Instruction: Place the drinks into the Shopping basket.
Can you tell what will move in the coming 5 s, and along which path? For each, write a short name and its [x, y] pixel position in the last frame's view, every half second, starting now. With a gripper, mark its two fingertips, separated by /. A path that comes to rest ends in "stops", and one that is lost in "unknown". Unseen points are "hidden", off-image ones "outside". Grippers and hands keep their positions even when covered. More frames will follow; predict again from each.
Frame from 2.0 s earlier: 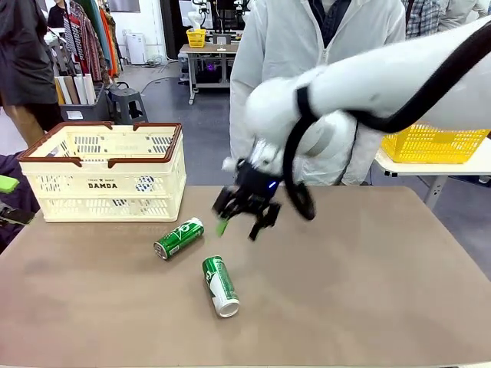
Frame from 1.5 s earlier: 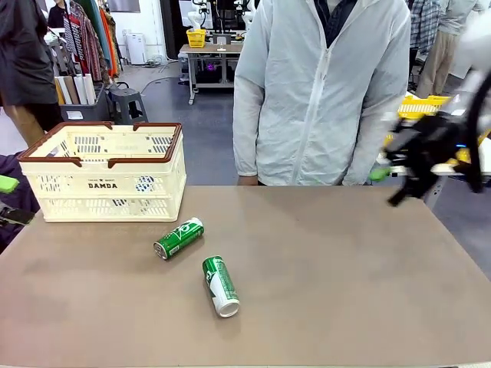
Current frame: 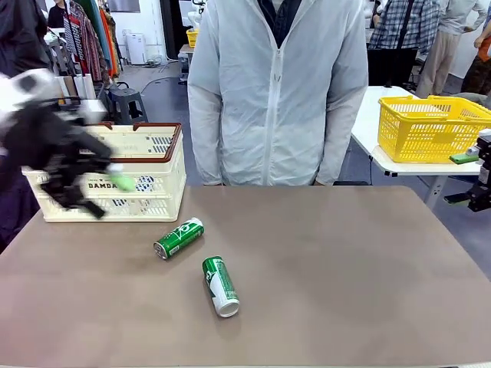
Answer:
green and white soda can: [221, 286] [221, 286] [221, 286] [221, 286] [221, 286] [221, 286] [221, 286] [196, 262] [170, 239] [105, 205] [80, 209]
left gripper: [134, 188]/[103, 215] [239, 201]/[193, 217] [253, 220]/[206, 234] [245, 242]/[201, 253] [239, 264]/[196, 274] [238, 281]/[199, 291] [242, 281]/[202, 292] [217, 258]/[181, 263] [192, 234]/[160, 235] [135, 200]/[103, 200] [112, 202]/[79, 203]

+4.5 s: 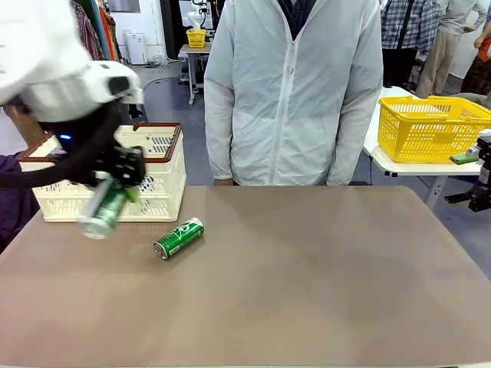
green and white soda can: [105, 205] [80, 209] [83, 203] [57, 122] [109, 114] [126, 116] [142, 140] [147, 163] [146, 177] [147, 192] [147, 192]
left gripper: [135, 200]/[103, 200] [112, 202]/[79, 203] [116, 198]/[83, 198] [86, 121]/[61, 122] [126, 116]/[104, 116] [140, 120]/[119, 120] [155, 142]/[133, 143] [159, 165]/[138, 166] [161, 166]/[133, 171] [161, 150]/[124, 160] [146, 120]/[114, 131]

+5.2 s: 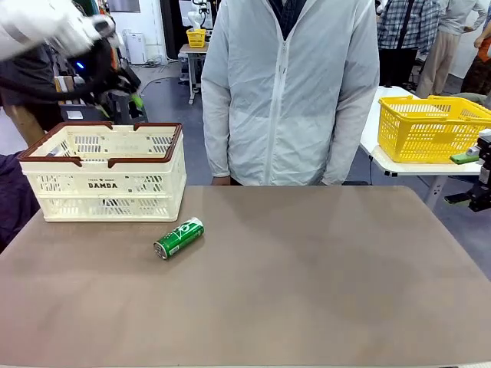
left gripper: [140, 107]/[110, 120] [77, 120]/[66, 147] [36, 157]/[36, 194] [39, 161]/[39, 197] [46, 156]/[43, 192] [91, 132]/[71, 166] [135, 162]/[107, 183] [179, 192]/[144, 200] [199, 221]/[161, 224] [199, 226]/[162, 229] [198, 235]/[171, 224]

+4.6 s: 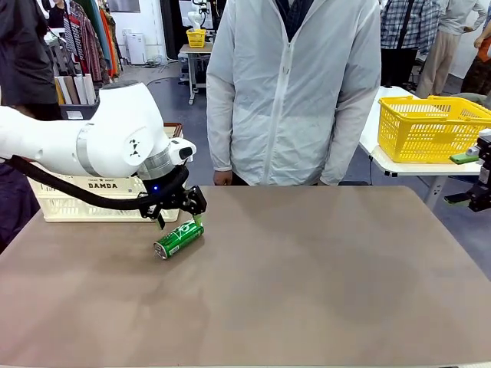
green and white soda can: [179, 238] [179, 238] [179, 238] [179, 238] [179, 238] [169, 231] [143, 214] [117, 197] [111, 185] [116, 140] [130, 118]
left gripper: [199, 226]/[162, 229] [197, 237]/[173, 223] [197, 235]/[173, 221] [196, 238]/[174, 225] [195, 243]/[177, 229] [185, 238]/[168, 225] [164, 218]/[143, 208] [142, 199]/[119, 190] [136, 188]/[110, 181] [137, 143]/[112, 140] [146, 123]/[124, 121]

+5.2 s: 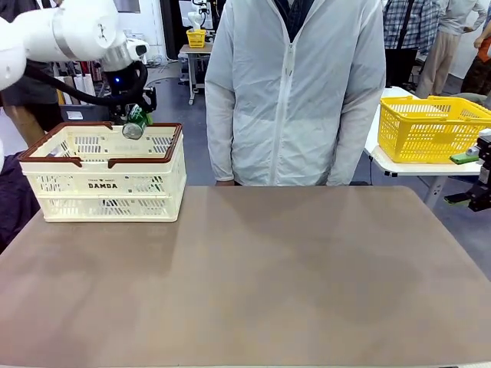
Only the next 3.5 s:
green and white soda can: [137, 121] [136, 148] [135, 170] [134, 175] [132, 193] stops
left gripper: [150, 125]/[129, 123] [149, 151]/[128, 150] [147, 173]/[126, 172] [149, 171]/[122, 171] [151, 160]/[110, 164] [133, 127]/[94, 135] [64, 136]/[44, 163] [42, 163]/[43, 201]

